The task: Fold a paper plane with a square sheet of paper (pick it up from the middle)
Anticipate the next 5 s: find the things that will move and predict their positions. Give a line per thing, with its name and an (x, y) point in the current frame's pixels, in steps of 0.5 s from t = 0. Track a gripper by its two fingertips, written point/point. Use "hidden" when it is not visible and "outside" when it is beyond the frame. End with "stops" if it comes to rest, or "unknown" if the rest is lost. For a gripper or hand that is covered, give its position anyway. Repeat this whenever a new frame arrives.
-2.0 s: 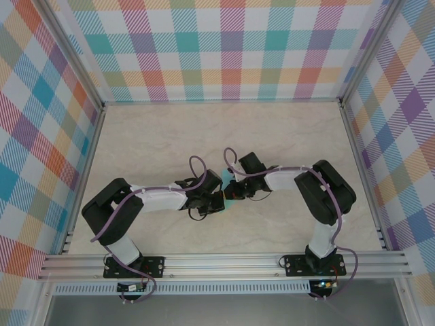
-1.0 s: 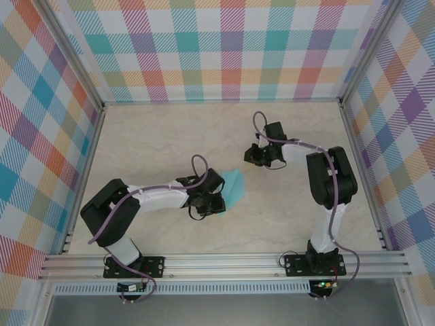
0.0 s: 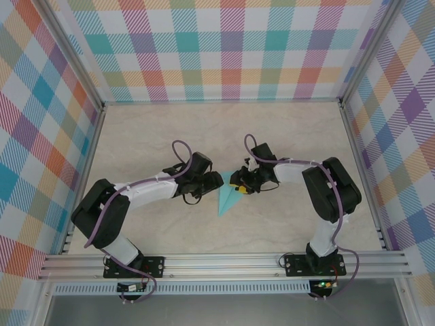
light blue folded paper: (230, 188) (230, 188) (228, 187) (222, 149) (218, 151) (214, 153) (205, 157) (186, 171) (197, 176) stops
robot's left gripper: (207, 189)/(219, 183) (198, 187)/(213, 179) (187, 186)/(206, 174) (202, 177)/(213, 162) (212, 162)/(215, 152) (213, 157)/(214, 155) (198, 158)/(198, 158) (181, 173)/(182, 173) (205, 177)/(220, 177) (166, 174)/(186, 163) (152, 186)/(170, 172)
robot's right gripper: (230, 185)/(236, 189) (224, 185)/(228, 188) (223, 188)/(223, 188) (220, 153)/(220, 153) (217, 151)/(217, 151) (216, 151)/(217, 152) (227, 148)/(241, 157) (244, 156)/(265, 165) (254, 162)/(275, 170) (209, 182)/(224, 184) (194, 186)/(207, 188)

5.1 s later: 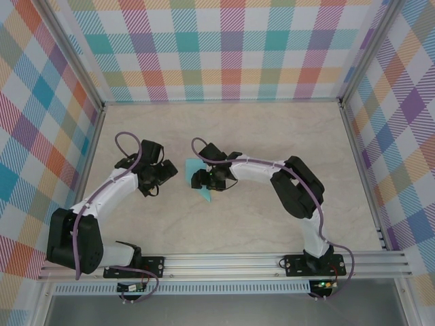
light blue folded paper: (199, 177) (199, 178) (200, 182) (203, 187) (207, 188) stops
robot's left gripper: (152, 187)/(171, 173) (155, 186)/(173, 172) (154, 189)/(173, 175) (160, 189)/(178, 175) (167, 194)/(183, 180) (181, 198)/(192, 187) (195, 199)/(202, 192) (198, 199)/(204, 194) (200, 200)/(204, 195) (198, 200)/(203, 195) (202, 196)/(205, 193)
robot's right gripper: (195, 187)/(208, 188) (194, 188)/(207, 188) (191, 186)/(202, 186) (203, 198)/(213, 194) (204, 189)/(214, 186) (207, 189)/(217, 189) (213, 190)/(221, 192) (214, 189)/(221, 191) stops

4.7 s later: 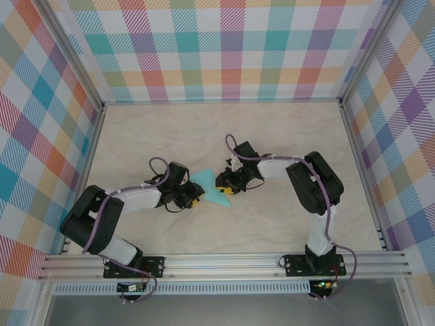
robot's left gripper: (199, 200)/(203, 195) (203, 195)/(206, 192) (208, 190)/(208, 190) (208, 188)/(208, 188) (208, 188)/(208, 188) (208, 188)/(208, 188) (208, 188)/(208, 188) (206, 189)/(207, 187) (187, 183)/(192, 176) (196, 188)/(199, 184) (204, 191)/(206, 188)
robot's right gripper: (216, 188)/(221, 191) (216, 188)/(221, 191) (218, 184)/(228, 186) (217, 196)/(227, 187) (212, 199)/(219, 188) (213, 194)/(217, 188) (212, 195)/(217, 187) (213, 192)/(215, 190) (214, 191)/(216, 190) (217, 189)/(218, 188) (213, 192)/(215, 191)

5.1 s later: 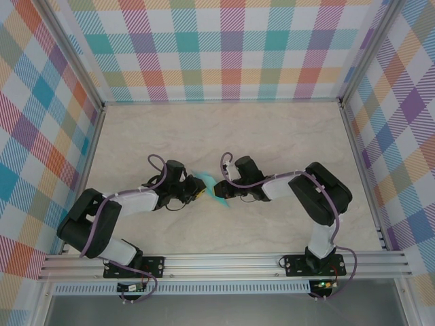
light blue folded paper: (211, 186) (211, 187) (211, 187) (211, 186) (211, 186) (210, 186) (209, 187) (207, 187) (206, 187) (200, 181) (202, 178)
robot's left gripper: (204, 190)/(206, 188) (207, 187)/(208, 186) (208, 187)/(209, 186) (207, 187)/(207, 187) (207, 187)/(207, 187) (207, 187)/(207, 187) (205, 186)/(205, 186) (200, 193)/(201, 193) (200, 192)/(200, 192) (200, 194)/(200, 194) (196, 191)/(196, 191)

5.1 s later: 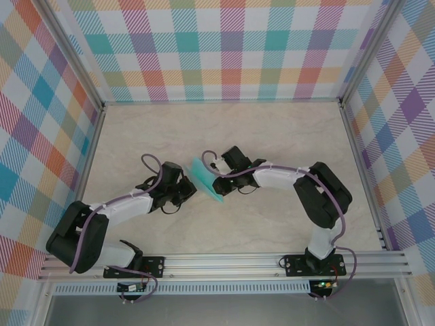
light blue folded paper: (203, 178) (217, 170) (210, 178) (206, 176) (206, 175) (207, 175) (209, 177) stops
robot's left gripper: (194, 191)/(195, 190) (187, 191)/(189, 190) (184, 191)/(187, 189) (183, 190)/(185, 188) (180, 190)/(184, 186) (186, 188)/(194, 177) (196, 184)/(199, 177) (198, 180)/(198, 180) (198, 180)/(198, 180) (195, 182)/(197, 178) (183, 182)/(187, 174)
robot's right gripper: (215, 189)/(217, 188) (227, 176)/(228, 175) (220, 189)/(227, 181) (212, 189)/(217, 180) (208, 189)/(211, 182) (211, 188)/(212, 187) (210, 186)/(211, 185) (208, 191)/(212, 184) (207, 190)/(210, 183) (207, 186)/(207, 186) (210, 186)/(210, 186)

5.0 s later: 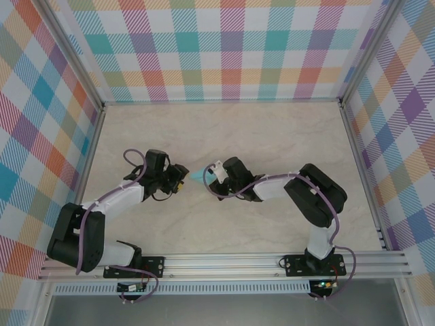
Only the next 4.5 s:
light blue folded paper: (210, 180) (215, 179) (217, 179) (219, 179) stops
robot's left gripper: (182, 182)/(187, 174) (193, 186)/(197, 180) (204, 184)/(206, 182) (208, 181)/(209, 179) (212, 180)/(213, 179) stops
robot's right gripper: (210, 186)/(210, 186) (214, 184)/(215, 184) (217, 183)/(217, 183) (219, 184)/(219, 184) (219, 185)/(219, 185) (219, 185)/(219, 185) (218, 185)/(220, 186) (220, 186)/(224, 187) (225, 189)/(227, 190) (226, 191)/(227, 191)

